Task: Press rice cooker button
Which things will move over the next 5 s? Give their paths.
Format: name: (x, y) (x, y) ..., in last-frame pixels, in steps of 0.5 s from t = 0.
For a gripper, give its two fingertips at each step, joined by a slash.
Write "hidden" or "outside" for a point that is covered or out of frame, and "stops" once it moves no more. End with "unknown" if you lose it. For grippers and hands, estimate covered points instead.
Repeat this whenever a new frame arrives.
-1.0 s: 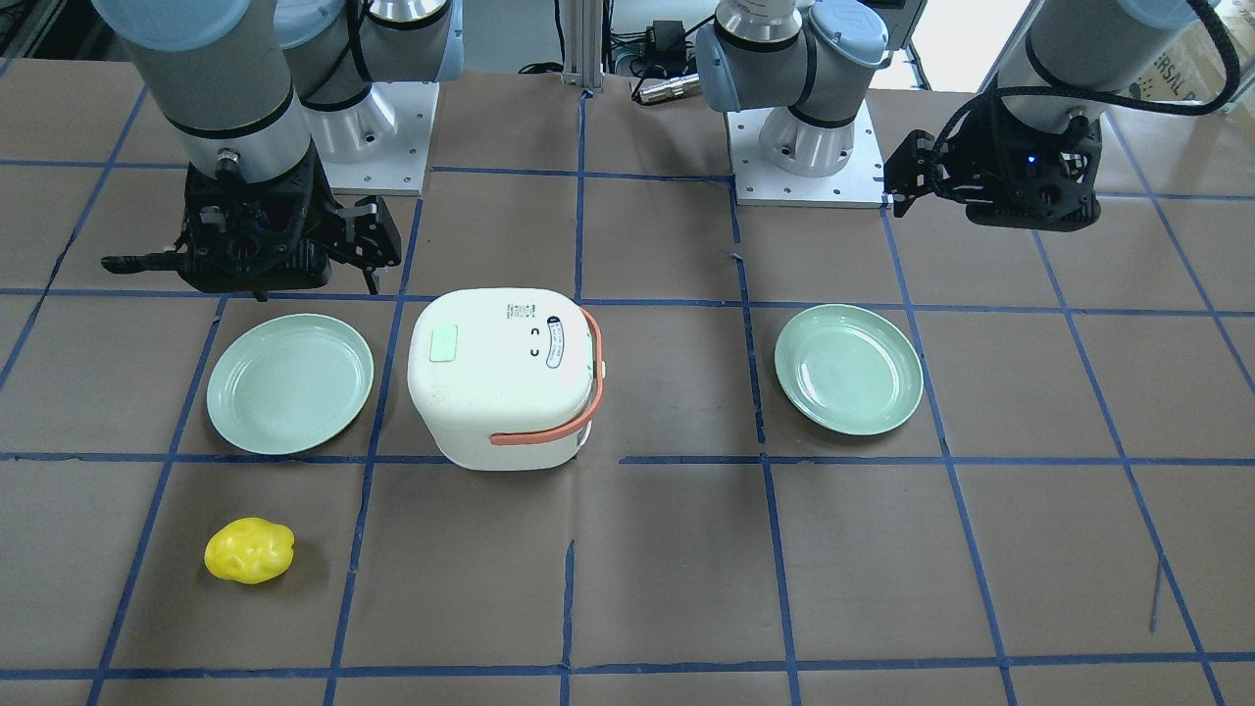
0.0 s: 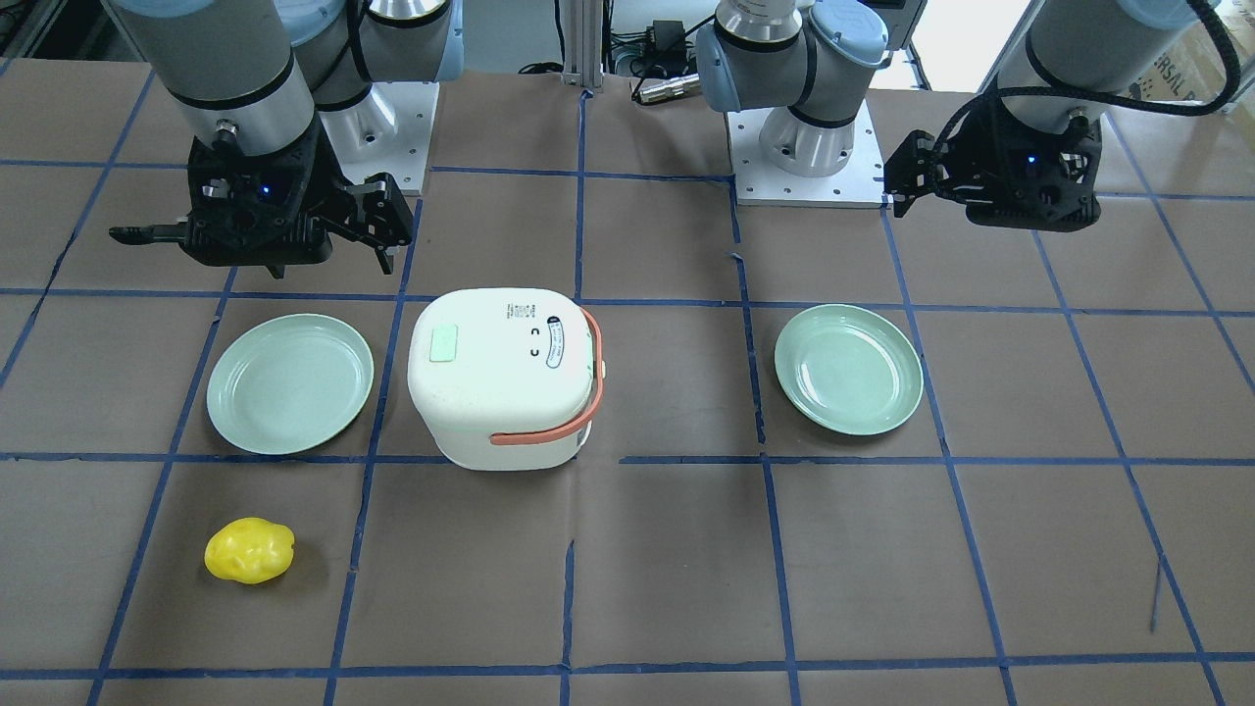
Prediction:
robot's right gripper: (383, 267)/(282, 273) (388, 262)/(289, 266) (382, 264)/(282, 266) (401, 267)/(301, 273) (417, 276)/(321, 283) (414, 296)/(392, 299) (415, 312)/(413, 313) (433, 324)/(431, 324) (442, 326)/(440, 326) (447, 348)/(444, 348) (445, 351)/(442, 352)

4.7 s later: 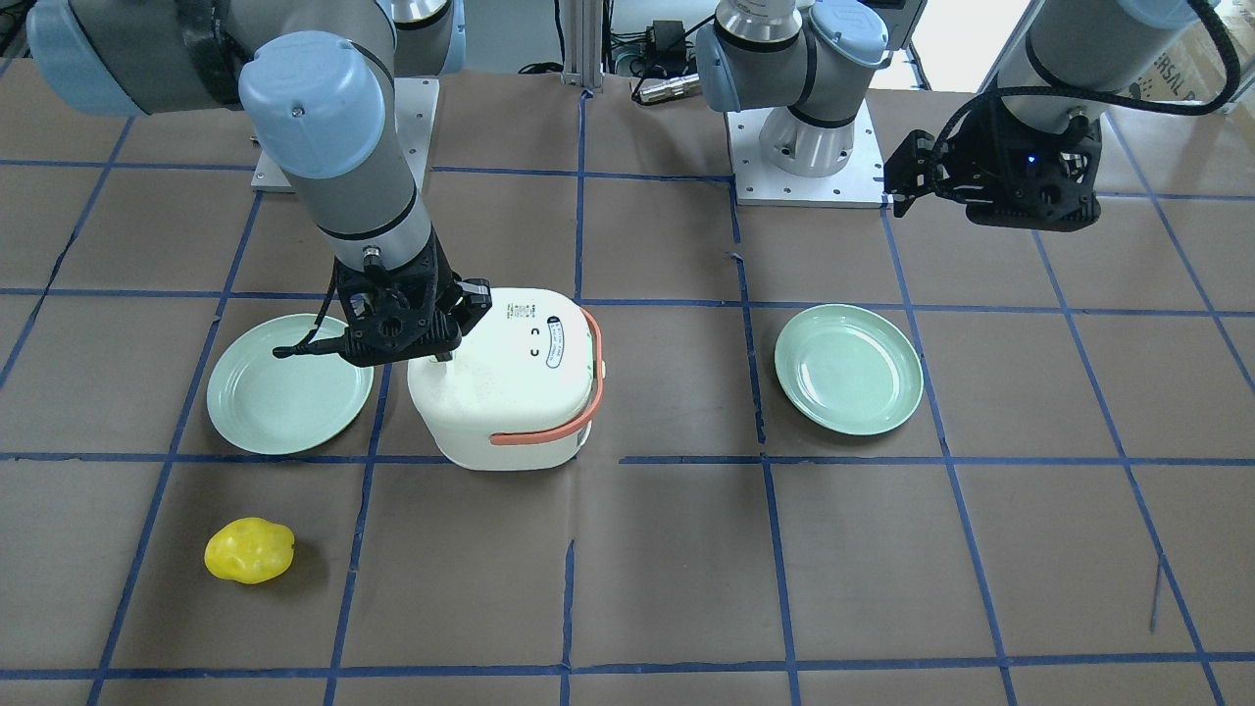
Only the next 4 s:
white rice cooker lid: (502, 355) (502, 355) (502, 355) (529, 337) (563, 314) (577, 304) stops
robot's right gripper: (446, 351)/(443, 351) (445, 351)/(442, 352) (445, 352)/(441, 353) (444, 347)/(436, 348) (424, 302)/(377, 306) (345, 298)/(234, 310) (336, 266)/(226, 279) (356, 233)/(252, 243) (365, 231)/(263, 240)

